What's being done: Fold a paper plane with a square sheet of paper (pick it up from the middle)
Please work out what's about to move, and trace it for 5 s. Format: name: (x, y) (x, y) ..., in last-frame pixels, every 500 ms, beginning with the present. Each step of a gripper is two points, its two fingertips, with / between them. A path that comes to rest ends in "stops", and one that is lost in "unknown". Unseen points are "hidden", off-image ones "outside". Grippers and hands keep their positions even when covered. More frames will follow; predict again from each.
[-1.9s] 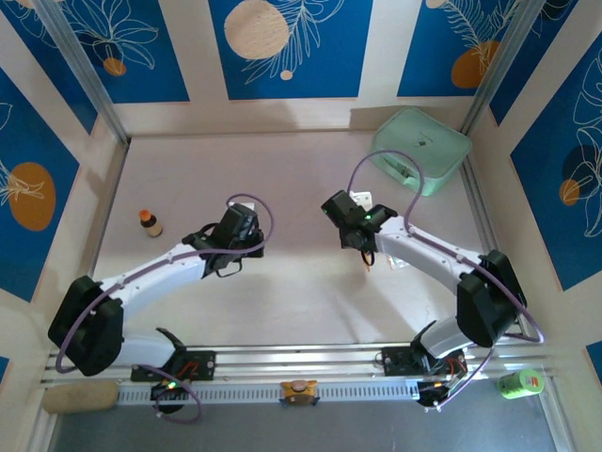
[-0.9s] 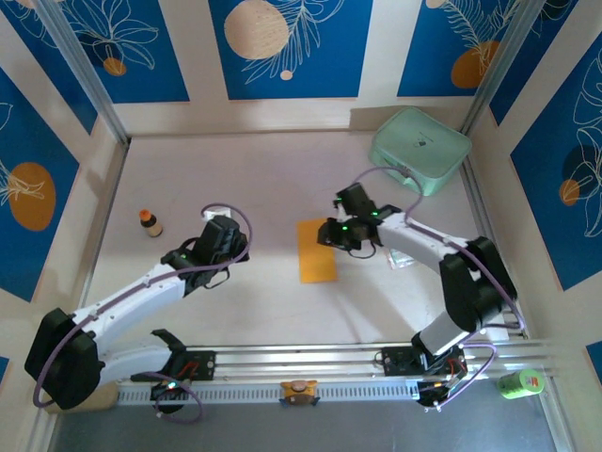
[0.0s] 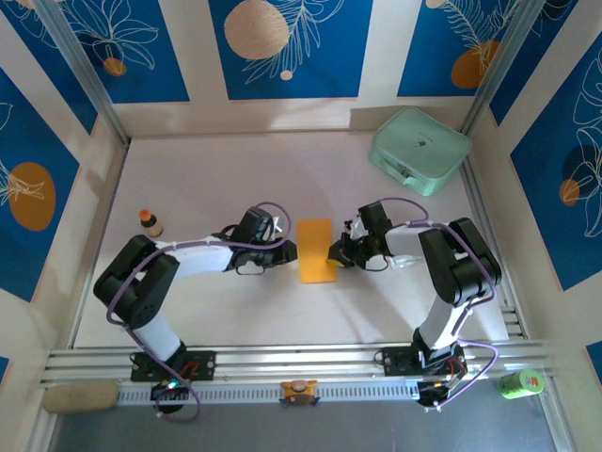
robot's right gripper: (327, 259)/(329, 260) (328, 260)/(328, 260) (328, 260)/(328, 260) (328, 260)/(328, 260) (328, 260)/(328, 260) (327, 254)/(335, 258) (309, 271)/(320, 263) (298, 287)/(306, 271) (301, 286)/(309, 272) (301, 278)/(307, 269) (303, 274)/(305, 271)

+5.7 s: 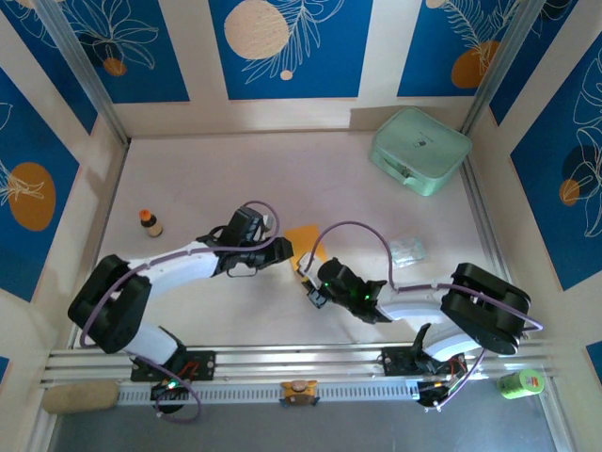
robot's left gripper: (279, 258)/(291, 253) (272, 248)/(285, 245) (285, 238)/(293, 236) (299, 243)/(304, 241) (300, 246)/(305, 245) (303, 244)/(306, 243) (300, 254)/(303, 253) stops

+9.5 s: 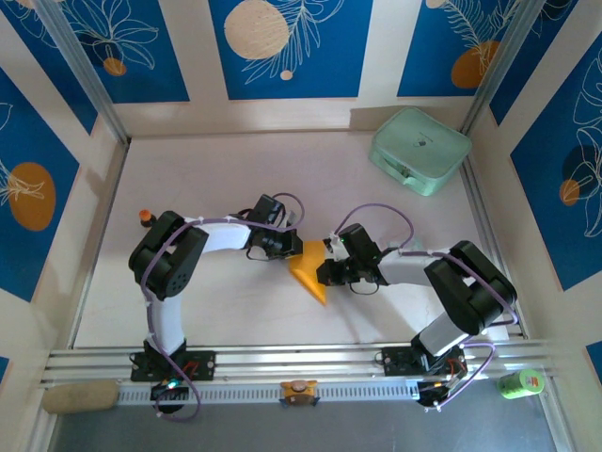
orange paper sheet: (309, 266) (305, 262) (303, 256) stops
robot's left gripper: (300, 253)/(302, 253) (291, 236)/(300, 234) (295, 256)/(296, 256) (302, 258)/(303, 258) (301, 262)/(302, 262) (299, 268)/(299, 268) stops
robot's right gripper: (318, 277)/(318, 277) (314, 272)/(314, 272) (312, 265)/(313, 265) (312, 265)/(313, 265) (312, 265)/(313, 265) (312, 265)/(313, 265) (315, 262)/(320, 262) (302, 276)/(302, 276) (299, 279)/(299, 279) (305, 283)/(305, 283) (309, 286)/(309, 286)

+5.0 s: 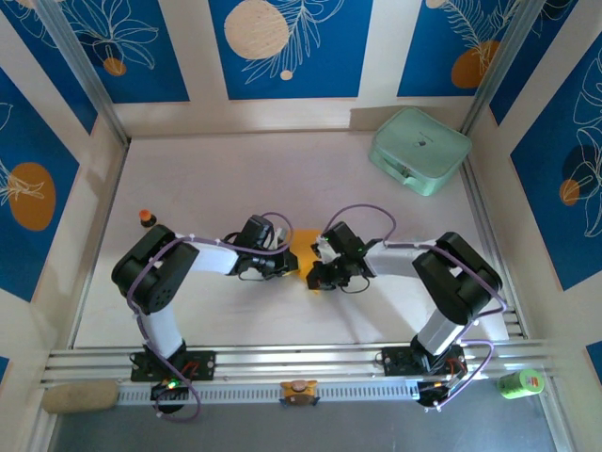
robot's left gripper: (299, 269)/(299, 269) (299, 269)/(299, 269) (299, 269)/(299, 269) (299, 269)/(299, 269) (299, 269)/(299, 269) (299, 269)/(299, 269) (299, 269)/(299, 269) (302, 259)/(302, 259) (302, 272)/(303, 272) (295, 264)/(296, 263) (287, 258)/(288, 258)

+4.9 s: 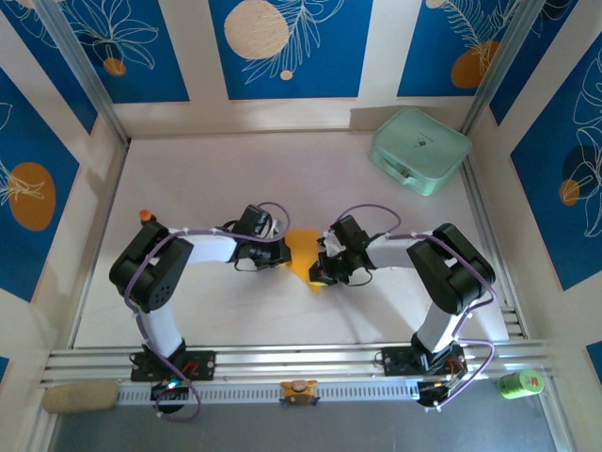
robot's left gripper: (289, 260)/(290, 259) (285, 251)/(285, 251) (296, 266)/(297, 266) (296, 266)/(296, 266) (296, 266)/(296, 266) (290, 273)/(290, 272) (275, 259)/(282, 256) (271, 257)/(279, 253) (268, 255)/(278, 250) (268, 258)/(281, 251) (273, 259)/(284, 252)
robot's right gripper: (311, 281)/(311, 281) (311, 281)/(312, 281) (311, 282)/(312, 282) (302, 277)/(302, 277) (317, 293)/(318, 293) (321, 272)/(325, 273) (309, 265)/(316, 267) (305, 265)/(312, 266) (307, 265)/(307, 265) (309, 263)/(309, 263) (311, 262)/(311, 262)

